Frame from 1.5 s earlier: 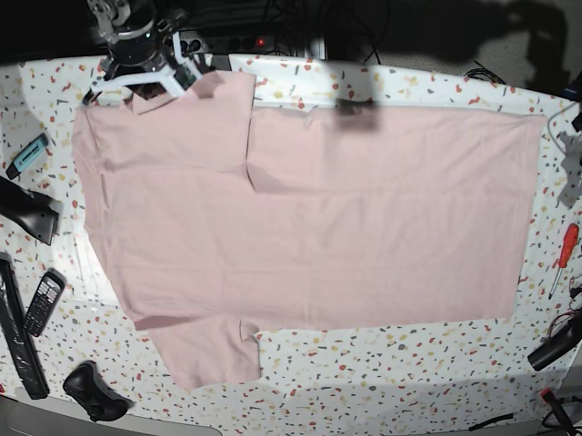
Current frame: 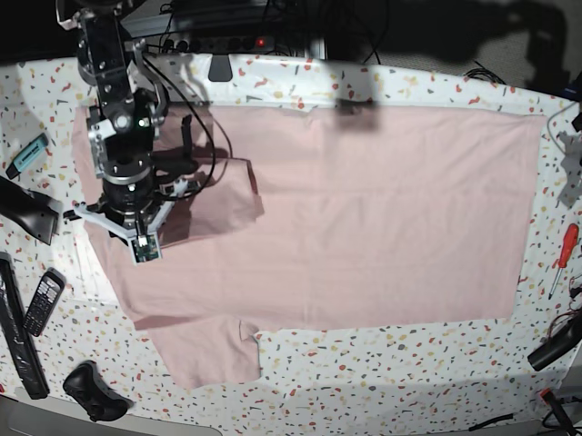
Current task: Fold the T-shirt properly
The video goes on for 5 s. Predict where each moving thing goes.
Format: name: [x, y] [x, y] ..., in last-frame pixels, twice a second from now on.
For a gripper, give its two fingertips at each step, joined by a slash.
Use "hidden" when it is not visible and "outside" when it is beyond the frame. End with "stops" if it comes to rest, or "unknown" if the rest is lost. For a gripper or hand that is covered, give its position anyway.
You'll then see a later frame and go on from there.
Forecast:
pink T-shirt: [299, 223] [299, 223] [299, 223] [299, 223] [299, 223] [299, 223] [299, 223] [299, 223] [299, 221] [298, 216] [296, 207]
robot's left gripper: outside outside outside outside outside outside [567, 206]/[548, 193] [541, 202]/[521, 194] [503, 173]/[495, 170] [497, 143]/[496, 143] [495, 124]/[494, 124]
robot's right gripper: [139, 260]/[138, 260] [141, 281]/[141, 281] [153, 212]/[152, 212] [244, 178]/[243, 179] [258, 183]/[257, 184] [292, 172]/[278, 178] [271, 187]/[256, 194] [177, 200]/[176, 200] [163, 160]/[163, 160] [151, 114]/[151, 114] [150, 90]/[150, 90]

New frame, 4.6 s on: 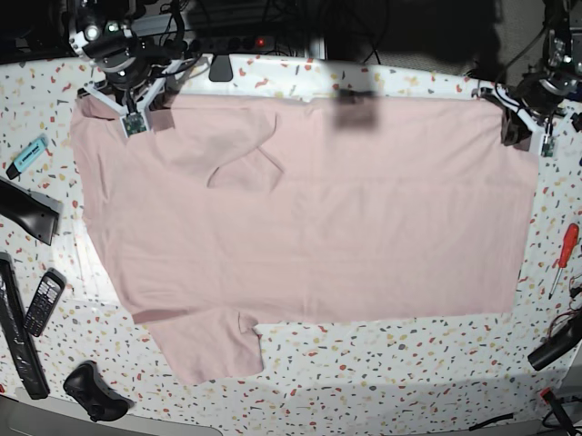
pink T-shirt: [298, 214] [296, 205] [293, 196] [290, 186] stops
robot's left gripper: [497, 138]/[496, 137] [493, 122]/[492, 122] [492, 121]/[492, 120] [509, 176]/[491, 166] [531, 265]/[514, 260] [523, 297]/[507, 299] [510, 298]/[494, 299] [488, 288]/[472, 288] [474, 289]/[473, 289] stops
robot's right gripper: [152, 107]/[151, 107] [150, 85]/[150, 85] [145, 71]/[145, 71] [105, 135]/[100, 136] [106, 184]/[96, 186] [104, 205]/[94, 207] [103, 185]/[94, 187] [103, 187]/[94, 189] [100, 238]/[71, 244] [78, 289]/[52, 290] [105, 303]/[84, 302]

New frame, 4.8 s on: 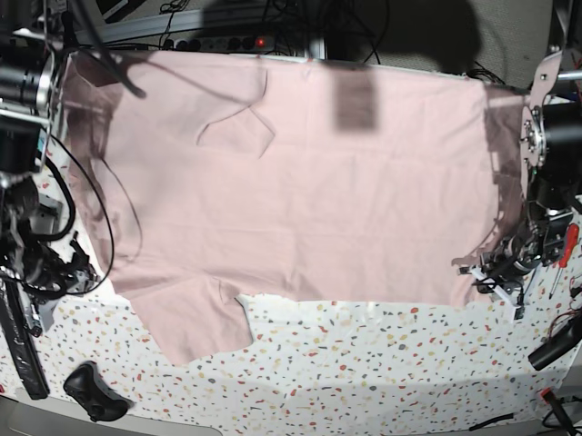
pink T-shirt: [290, 186] [290, 186] [290, 186] [289, 187] [287, 192] [289, 201] [289, 192] [287, 174] [288, 156] [285, 149] [285, 148]
robot's left gripper: [473, 291]/[472, 291] [473, 290]/[472, 290] [473, 290]/[472, 290] [473, 290]/[472, 290] [475, 307]/[474, 307] [491, 317]/[490, 317] [504, 287]/[503, 287] [509, 288]/[508, 288] [514, 256]/[513, 255] [527, 223]/[521, 223] [538, 227]/[520, 224]
robot's right gripper: [94, 293]/[72, 292] [118, 296]/[97, 296] [122, 276]/[101, 277] [117, 277]/[113, 278] [121, 287]/[120, 288] [125, 297]/[124, 298] [101, 277]/[100, 277] [83, 243]/[82, 243] [68, 198]/[67, 198] [75, 175]/[73, 176] [78, 206]/[60, 207]

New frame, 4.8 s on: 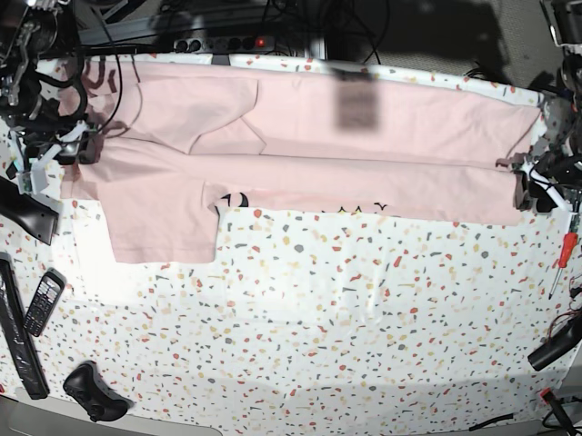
robot's left gripper: [535, 221]/[517, 218] [542, 235]/[524, 233] stops
robot's right gripper: [84, 174]/[66, 177] [97, 253]/[80, 254] [137, 262]/[121, 264] [131, 256]/[130, 256] [141, 254]/[140, 254] [202, 191]/[201, 191] [218, 149]/[217, 149] [236, 143]/[234, 144] [260, 128]/[249, 139] [241, 137]/[229, 147] [222, 143]/[210, 151]

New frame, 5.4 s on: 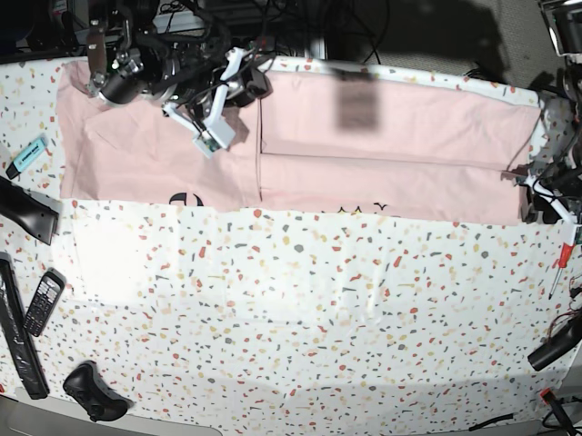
pink T-shirt: [293, 141] [293, 141] [293, 141] [293, 141] [293, 141] [293, 141] [294, 141] [305, 143] [307, 145] [280, 144] [272, 144]
robot's left gripper: [541, 232]/[523, 230] [541, 231]/[523, 229] [551, 215]/[534, 212] [541, 208]/[541, 208] [543, 207]/[523, 204] [530, 189]/[511, 189] [495, 184]/[485, 183] [531, 195]/[529, 194] [504, 208]/[501, 207] [412, 195]/[409, 194] [364, 189]/[361, 188]
robot's right gripper: [260, 106]/[250, 116] [268, 139]/[257, 149] [230, 153]/[218, 161] [230, 153]/[218, 161] [230, 153]/[218, 161] [230, 153]/[218, 161] [228, 155]/[217, 164] [221, 154]/[209, 163] stops

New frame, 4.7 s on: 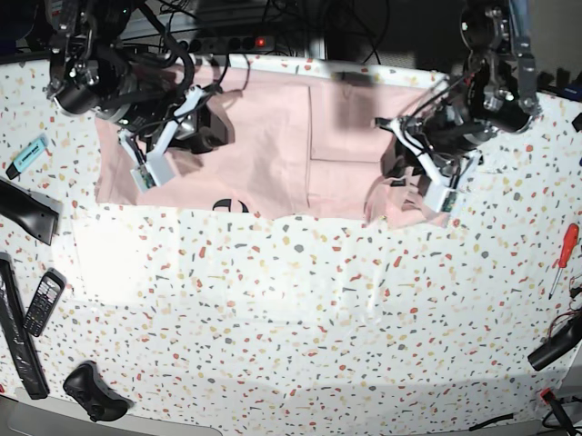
robot's left gripper: [388, 188]/[385, 187] [353, 191]/[344, 188] [316, 215]/[293, 202] [411, 190]/[389, 177] [391, 155]/[371, 145] [327, 112]/[315, 95] [402, 231]/[385, 216] [456, 241]/[436, 229] [476, 246]/[455, 236] stops
robot's right gripper: [221, 154]/[209, 163] [221, 154]/[209, 163] [221, 154]/[209, 163] [221, 154]/[209, 163] [221, 154]/[209, 163] [221, 155]/[209, 163] [161, 172]/[140, 182] [104, 150]/[77, 157] [111, 165]/[89, 166] [144, 159]/[123, 163] [146, 157]/[144, 158]

